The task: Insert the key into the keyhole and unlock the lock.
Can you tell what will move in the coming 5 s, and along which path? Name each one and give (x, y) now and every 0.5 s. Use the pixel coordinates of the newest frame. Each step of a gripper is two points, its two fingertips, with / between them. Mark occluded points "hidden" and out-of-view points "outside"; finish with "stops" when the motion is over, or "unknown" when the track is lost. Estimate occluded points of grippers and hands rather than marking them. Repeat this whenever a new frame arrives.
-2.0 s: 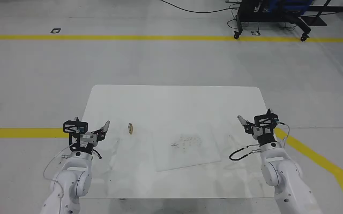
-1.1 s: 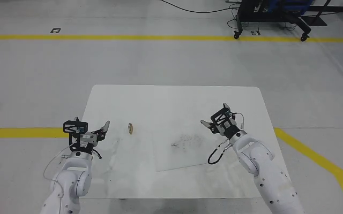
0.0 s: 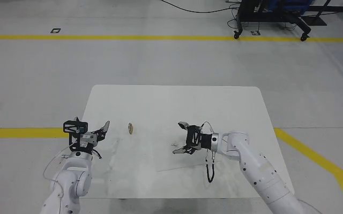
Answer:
small silver key: (174, 145) (174, 145) (174, 146) (174, 140) (175, 138) (175, 135) (173, 130) (171, 126) (168, 125) (164, 124) (158, 125)
robot's left gripper: (77, 119)/(112, 123) (77, 119)/(112, 123) (77, 119)/(112, 123) (77, 119)/(112, 123) (77, 119)/(112, 123) (77, 119)/(112, 123) (78, 119)/(112, 123) (99, 108)/(125, 117) (128, 108)/(139, 118) (138, 115)/(138, 132) (145, 116)/(143, 131)
robot's right gripper: (173, 154)/(180, 123) (173, 160)/(175, 132) (171, 146)/(171, 145) (170, 141)/(170, 141) (174, 138)/(174, 137) (171, 134)/(171, 134) (176, 122)/(176, 121) (173, 122)/(173, 122) (171, 120)/(171, 120) (165, 119)/(165, 119) (160, 119)/(160, 119)

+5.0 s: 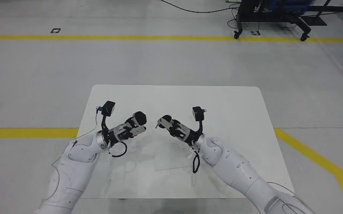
small silver key: (158, 125) (156, 125) (156, 124) (155, 123) (154, 121) (153, 119) (152, 118) (159, 132) (162, 136) (161, 137) (170, 130)
robot's left gripper: (145, 116)/(143, 131) (154, 123)/(154, 129) (156, 126)/(156, 127) (153, 124)/(153, 124) (152, 123)/(152, 123) (147, 119)/(147, 119) (149, 120)/(149, 120) (156, 133)/(156, 134) (158, 138)/(158, 138) (158, 138)/(158, 138) (151, 126)/(153, 136)
robot's right gripper: (160, 119)/(160, 119) (159, 118)/(159, 118) (157, 118)/(157, 118) (156, 121)/(156, 120) (155, 122)/(155, 122) (159, 128)/(160, 116) (152, 140)/(158, 119) (165, 154)/(169, 129) (162, 141)/(164, 132) (161, 138)/(161, 135) (163, 134)/(163, 134)

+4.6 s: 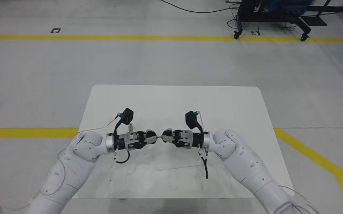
small silver key: (161, 137) (172, 129) (181, 122) (181, 122) (181, 122) (181, 122) (181, 122) (181, 122) (181, 122) (177, 122) (171, 121)
brass padlock: (131, 128) hidden hidden (131, 128) (131, 128) (131, 128) (132, 128) (134, 126) (136, 125) (143, 125) (146, 123)
robot's left gripper: (158, 138)/(158, 138) (149, 124)/(152, 138) (137, 114)/(149, 136) (116, 124)/(140, 138) (126, 124)/(138, 131) (132, 127)/(132, 127) (130, 128)/(130, 128) (134, 121)/(134, 122) (134, 124)/(134, 124) (132, 123)/(132, 123) (142, 122)/(142, 122)
robot's right gripper: (161, 137)/(161, 137) (167, 130)/(167, 130) (181, 123)/(181, 123) (181, 123)/(181, 123) (181, 123)/(181, 123) (181, 123)/(181, 123) (181, 123)/(181, 123) (181, 123)/(181, 123) (181, 123)/(181, 123) (181, 123)/(181, 123) (170, 122)/(170, 122)

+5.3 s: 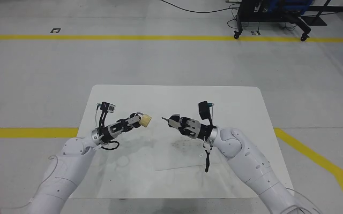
small silver key: (167, 120) (160, 118) (155, 120) (154, 117) (155, 113) (153, 115) (149, 121) (149, 122) (150, 124) (163, 131) (161, 134)
brass padlock: (144, 119) (147, 123) (148, 125) (150, 126) (151, 128) (152, 131) (149, 132) (143, 130) (139, 129) (147, 111) (149, 113)
robot's left gripper: (140, 117)/(140, 117) (143, 121)/(143, 120) (144, 123)/(143, 122) (148, 126)/(147, 126) (149, 129)/(148, 129) (149, 130)/(149, 130) (148, 129)/(148, 129) (146, 127)/(146, 127) (144, 122)/(144, 122) (150, 106)/(150, 106) (150, 107)/(150, 107)
robot's right gripper: (168, 121)/(168, 120) (161, 119)/(161, 119) (154, 123)/(154, 123) (155, 118)/(155, 118) (158, 112)/(158, 112) (152, 116)/(152, 116) (149, 123)/(149, 122) (152, 123)/(152, 122) (151, 125)/(151, 125) (164, 132)/(164, 132) (162, 135)/(162, 135)

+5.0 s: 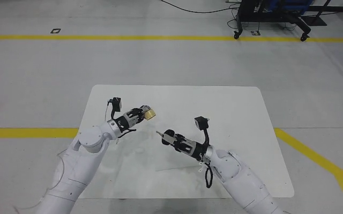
small silver key: (161, 134) (162, 131) (163, 127) (163, 125) (163, 125) (162, 123) (161, 121) stops
robot's left gripper: (150, 107)/(150, 107) (155, 106)/(155, 106) (154, 105)/(155, 105) (154, 105)/(155, 105) (154, 105)/(155, 105) (157, 107)/(157, 107) stops
robot's right gripper: (162, 135)/(162, 135) (166, 124)/(166, 124) (164, 125)/(164, 125) (164, 125)/(164, 125) (164, 125)/(164, 125) (162, 124)/(162, 124) (162, 120)/(162, 120) stops

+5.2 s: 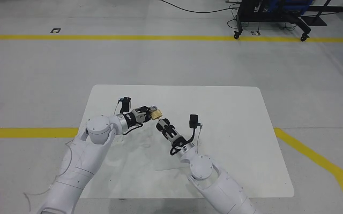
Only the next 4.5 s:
robot's left gripper: (158, 109)/(158, 109) (159, 109)/(159, 109) (159, 110)/(159, 109) (156, 110)/(156, 110) (160, 116)/(160, 116) (161, 117)/(161, 117) (159, 111)/(159, 111) stops
robot's right gripper: (159, 120)/(159, 120) (160, 118)/(160, 119) (160, 116)/(162, 119) (169, 110)/(168, 124) (170, 114)/(164, 123) (160, 116)/(160, 116) (159, 117)/(159, 118) (158, 123)/(155, 130) (157, 121)/(154, 126) (156, 121)/(156, 121)

